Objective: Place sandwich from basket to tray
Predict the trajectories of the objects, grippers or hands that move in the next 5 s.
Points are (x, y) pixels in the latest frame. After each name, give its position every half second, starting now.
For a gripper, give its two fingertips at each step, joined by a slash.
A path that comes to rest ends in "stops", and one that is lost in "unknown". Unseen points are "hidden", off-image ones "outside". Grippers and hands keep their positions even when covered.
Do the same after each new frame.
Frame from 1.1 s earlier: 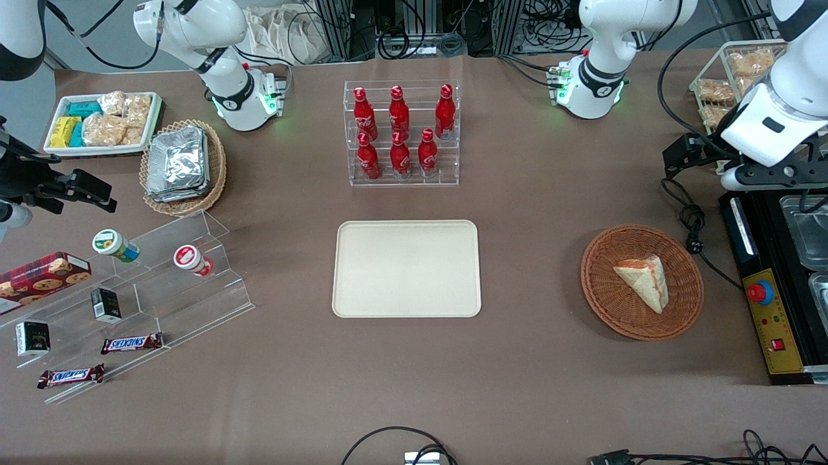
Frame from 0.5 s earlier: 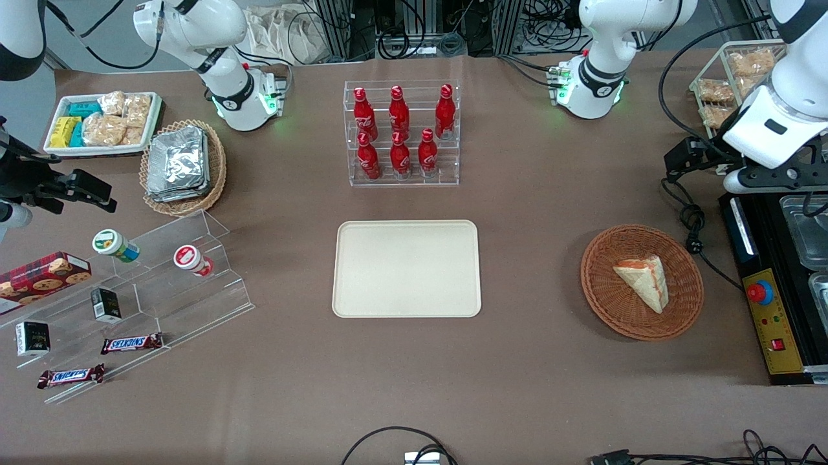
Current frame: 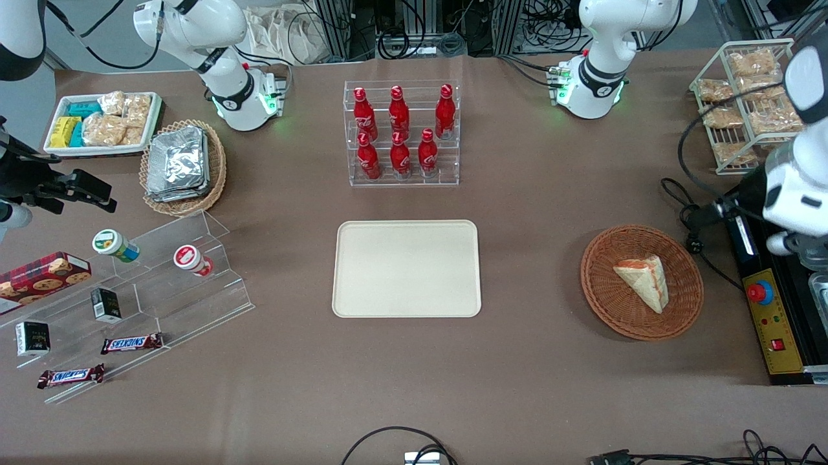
triangular sandwich: (646, 282) (646, 282) (646, 282) (646, 282) (646, 284) (637, 276) (583, 265) (489, 270) (464, 284) stops
gripper: (693, 225)/(737, 209) (667, 276)/(694, 248) (646, 282)/(669, 255) (635, 284)/(656, 260) (637, 276)/(647, 266) (659, 260)/(668, 256) (583, 233)/(593, 234) (479, 240)/(488, 240) (461, 265)/(468, 265) (459, 265)/(466, 265) (447, 270)/(472, 268)

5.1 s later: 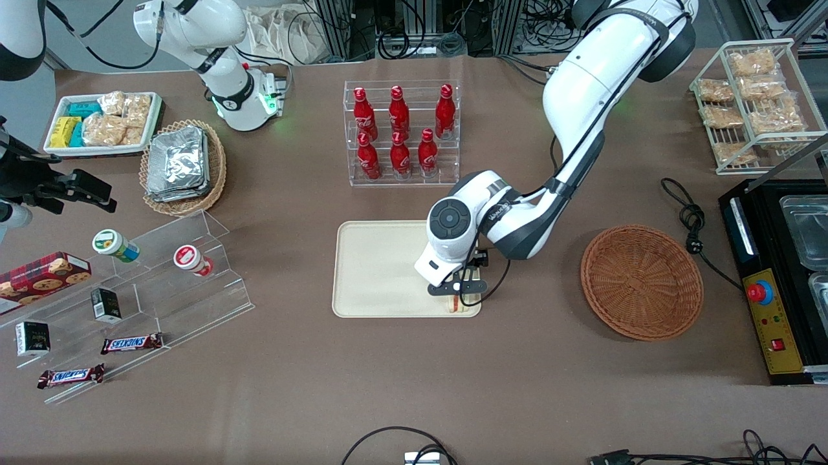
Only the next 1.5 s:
gripper: (442, 269)/(473, 267) (449, 273)/(487, 269) (574, 245)/(622, 239) (682, 212)/(733, 205)

